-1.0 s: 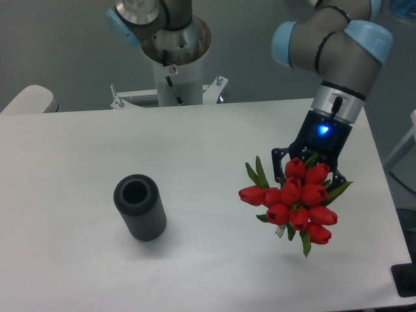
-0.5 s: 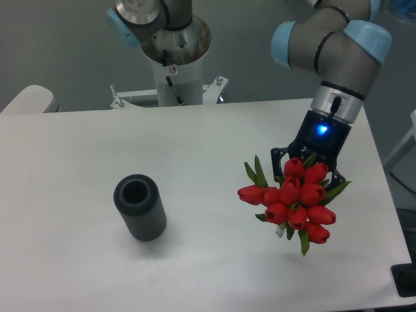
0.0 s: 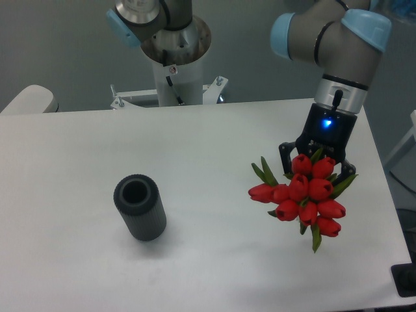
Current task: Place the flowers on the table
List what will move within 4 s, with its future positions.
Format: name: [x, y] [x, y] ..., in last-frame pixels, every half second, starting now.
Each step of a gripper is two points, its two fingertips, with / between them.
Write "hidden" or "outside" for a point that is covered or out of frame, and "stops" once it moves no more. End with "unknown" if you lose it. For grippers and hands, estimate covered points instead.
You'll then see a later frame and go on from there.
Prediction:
red tulip bouquet: [306, 198] [307, 198] [285, 202] [269, 201] [257, 204] [255, 210] stops
gripper: [306, 207]/[292, 202] [316, 200]/[303, 196] [298, 198]/[286, 194] [281, 190]/[273, 187] [265, 196]/[257, 192] [279, 206]/[249, 190] [307, 214]/[271, 199] [328, 208]/[289, 188] [366, 187]/[333, 161]

